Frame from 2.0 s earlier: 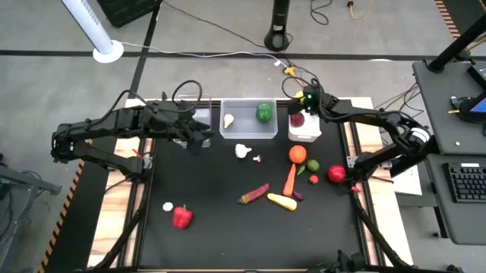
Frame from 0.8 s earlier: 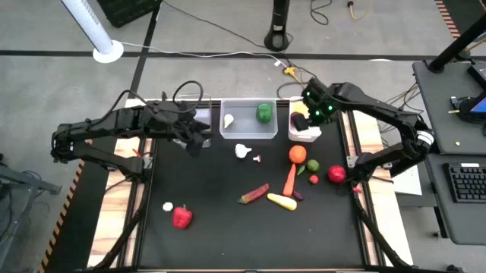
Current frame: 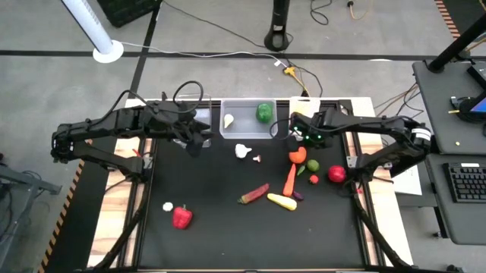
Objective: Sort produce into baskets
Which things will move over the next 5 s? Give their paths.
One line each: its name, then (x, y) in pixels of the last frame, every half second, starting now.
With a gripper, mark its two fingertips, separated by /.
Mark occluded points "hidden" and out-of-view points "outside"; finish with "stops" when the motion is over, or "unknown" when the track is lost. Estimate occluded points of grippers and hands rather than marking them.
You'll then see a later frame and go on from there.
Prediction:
orange: (298, 154) (298, 154) (301, 144) (306, 126) (311, 109) (311, 108) (310, 114) stops
left gripper: (210, 127)/(215, 135) (210, 127)/(215, 135) (210, 127)/(215, 135) (210, 127)/(215, 135) (210, 127)/(215, 135) (210, 127)/(215, 135) (209, 128)/(213, 136) (191, 138)/(193, 156) (186, 163)/(179, 184) (191, 199)/(173, 213) (191, 204)/(173, 218)
right gripper: (297, 133)/(297, 153) (297, 142)/(297, 158) (301, 135)/(299, 149) (307, 118)/(303, 132) (313, 102)/(306, 115) (314, 102)/(307, 115) (312, 105)/(303, 120) (312, 97)/(303, 113) (313, 93)/(304, 109) stops

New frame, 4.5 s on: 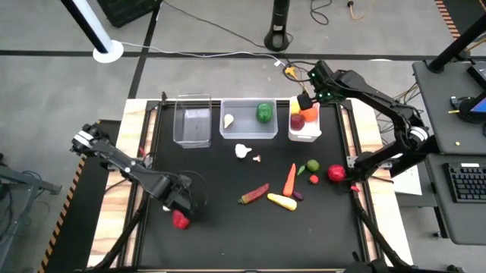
red bell pepper: (181, 218) hidden hidden hidden (211, 163) (225, 144) (239, 124) (241, 123) (242, 122) (244, 114) (246, 103)
left gripper: (191, 199)/(173, 213) (191, 204)/(173, 218) (191, 209)/(174, 222) (198, 185)/(189, 203) (210, 152)/(210, 175) (222, 135)/(223, 157) (234, 118)/(236, 138) (235, 118)/(238, 137) (236, 117)/(239, 137) (229, 116)/(233, 137) (207, 120)/(210, 140)
right gripper: (314, 92)/(305, 108) (313, 92)/(305, 108) (313, 92)/(305, 108) (310, 87)/(304, 104) (298, 87)/(296, 105) (275, 99)/(275, 119) (253, 111)/(254, 132) (249, 112)/(250, 134) (245, 113)/(245, 135) (247, 108)/(247, 126) (250, 97)/(249, 113)

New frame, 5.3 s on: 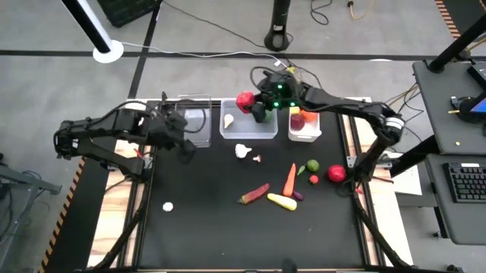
red bell pepper: (246, 102) (248, 108) (249, 110) (250, 111) (248, 114) stops
left gripper: (188, 124)/(189, 146) (185, 140)/(186, 162) (185, 156)/(182, 176) (185, 172)/(178, 191) (183, 183)/(172, 200) (179, 194)/(165, 207) (176, 199)/(162, 211) (173, 202)/(164, 210) (180, 193)/(172, 200) (186, 145)/(184, 154) (186, 119)/(190, 127)
right gripper: (249, 96)/(248, 110) (252, 102)/(250, 116) (252, 103)/(249, 117) (253, 104)/(249, 119) (252, 105)/(248, 121) (252, 105)/(247, 122) (253, 103)/(248, 121) (254, 103)/(248, 121) (258, 101)/(253, 119) (266, 97)/(261, 114) (270, 104)/(265, 121)

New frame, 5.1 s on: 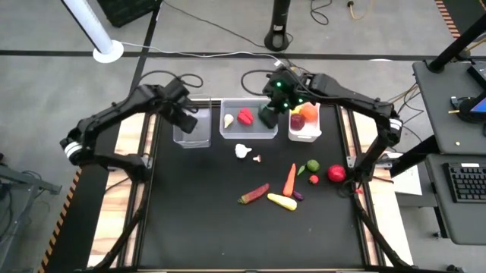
left gripper: (185, 115)/(191, 123) (188, 117)/(194, 124) (191, 118)/(196, 125) (191, 119)/(199, 127) (189, 116)/(198, 129) (186, 117)/(192, 133) (185, 119)/(190, 135) (191, 120)/(195, 136) (200, 128)/(203, 140) (222, 141)/(226, 148) (234, 138)/(233, 146)
right gripper: (271, 106)/(266, 124) (271, 114)/(266, 131) (270, 123)/(267, 139) (267, 129)/(265, 146) (260, 139)/(259, 155) (256, 149)/(257, 163) (256, 154)/(257, 163) (256, 156)/(257, 161) (252, 153)/(253, 158) (244, 143)/(245, 149) (242, 140)/(243, 146)

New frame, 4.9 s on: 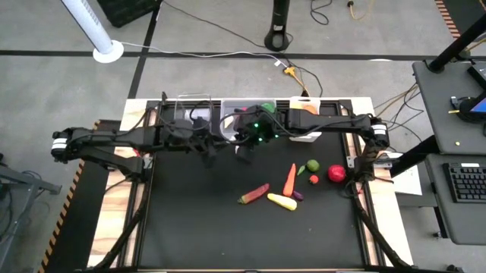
left gripper: (233, 138)/(232, 146) (235, 136)/(235, 146) (238, 136)/(238, 146) (239, 136)/(239, 145) (239, 136)/(239, 145) (239, 136)/(239, 145) (239, 139)/(239, 144) (239, 140)/(239, 144) (239, 140)/(239, 144) (217, 124)/(218, 128) (195, 108)/(197, 112)

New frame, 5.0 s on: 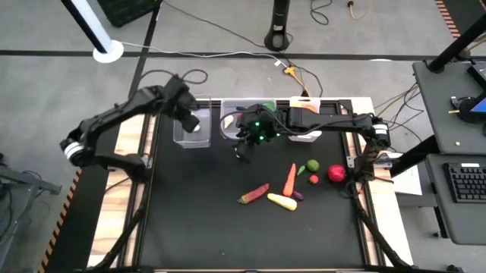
white garlic bulb: (242, 151) (242, 151) (242, 151) (242, 151) (242, 151) (242, 151) hidden hidden (257, 117) (247, 124) (237, 128)
left gripper: (195, 108)/(197, 112) (197, 108)/(200, 112) (198, 105)/(201, 110) (192, 100)/(194, 106) (188, 98)/(189, 105) (188, 98)/(190, 105) (189, 98)/(190, 105) (190, 98)/(191, 105) (194, 101)/(195, 108) (191, 97)/(192, 104) (200, 116)/(203, 124)
right gripper: (241, 136)/(242, 151) (243, 136)/(244, 152) (243, 139)/(244, 155) (241, 143)/(243, 158) (241, 145)/(242, 158) (241, 145)/(242, 157) (240, 131)/(240, 142) (242, 116)/(240, 127) (257, 111)/(254, 122) (248, 118)/(245, 130) (256, 119)/(252, 134)

